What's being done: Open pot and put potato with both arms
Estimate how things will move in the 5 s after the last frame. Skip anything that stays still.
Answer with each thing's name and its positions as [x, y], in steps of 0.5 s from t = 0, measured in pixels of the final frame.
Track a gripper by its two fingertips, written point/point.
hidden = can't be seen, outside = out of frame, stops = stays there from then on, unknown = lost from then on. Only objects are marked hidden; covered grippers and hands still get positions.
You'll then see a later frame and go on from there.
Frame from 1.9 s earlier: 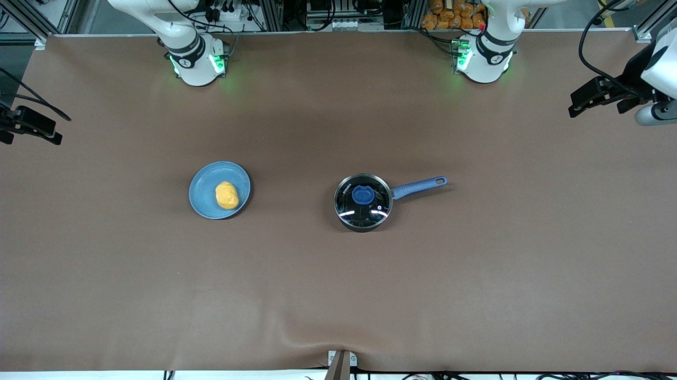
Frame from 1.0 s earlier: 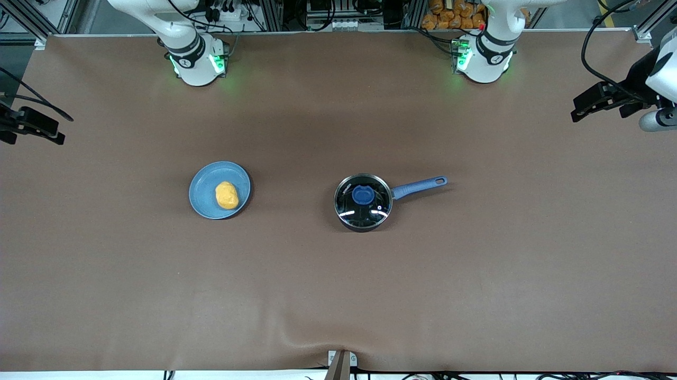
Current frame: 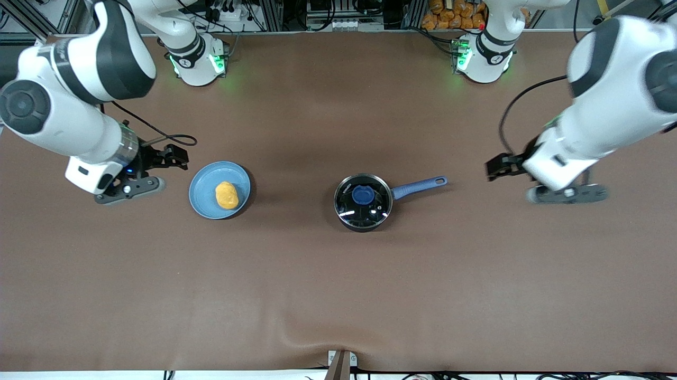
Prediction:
yellow potato: [226, 195] [226, 195] [226, 195] [226, 196] [226, 198] [226, 201] [226, 204] [229, 205] [248, 202] [266, 199] [286, 196]
glass lid with blue knob: [363, 201] [363, 201] [363, 201] [363, 201] [363, 201] [363, 201] [363, 201] [365, 201] [380, 203] [394, 204] [416, 207]
robot's left gripper: [489, 178]/[528, 177] [408, 183]/[445, 184] [362, 187]/[395, 190] [347, 191]/[378, 195] [348, 194]/[378, 198] [349, 194]/[379, 198] [350, 195]/[378, 198] [351, 195]/[375, 198] [353, 194]/[374, 197] [355, 194]/[376, 196] [407, 200]/[433, 202]
robot's right gripper: [150, 177]/[185, 167] [166, 193]/[197, 177] [184, 200]/[210, 183] [204, 203]/[228, 188] [209, 204]/[233, 190] [215, 202]/[234, 190] [217, 202]/[233, 193] [217, 209]/[233, 199] [225, 207]/[243, 200] [250, 201]/[269, 196] [275, 192]/[294, 187]

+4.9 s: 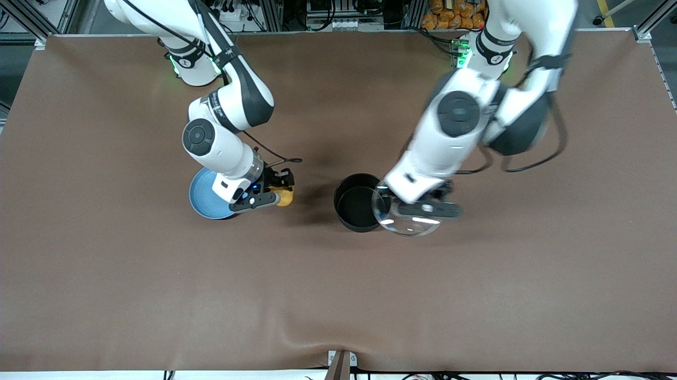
yellow potato: [281, 196] [318, 196] [343, 197] [350, 198] [357, 199] stops
glass lid with blue knob: [407, 206] [477, 214] [518, 221] [517, 224] [516, 227] stops
robot's left gripper: [395, 199]/[420, 200] [476, 210]/[503, 211] [532, 216]/[558, 218] [533, 229]/[557, 231] [521, 225]/[542, 227] [511, 225]/[532, 227] [514, 230]/[544, 233] [566, 213]/[607, 214] [579, 156]/[625, 153] [587, 122]/[635, 119] [583, 111]/[631, 108]
robot's right gripper: [272, 193]/[290, 189] [307, 191]/[325, 186] [341, 197]/[359, 191] [347, 200]/[369, 193] [311, 209]/[342, 203] [230, 202]/[265, 199] [148, 193]/[184, 192] [85, 170]/[123, 170] [55, 141]/[95, 142] [44, 137]/[85, 139] [38, 135]/[82, 137]

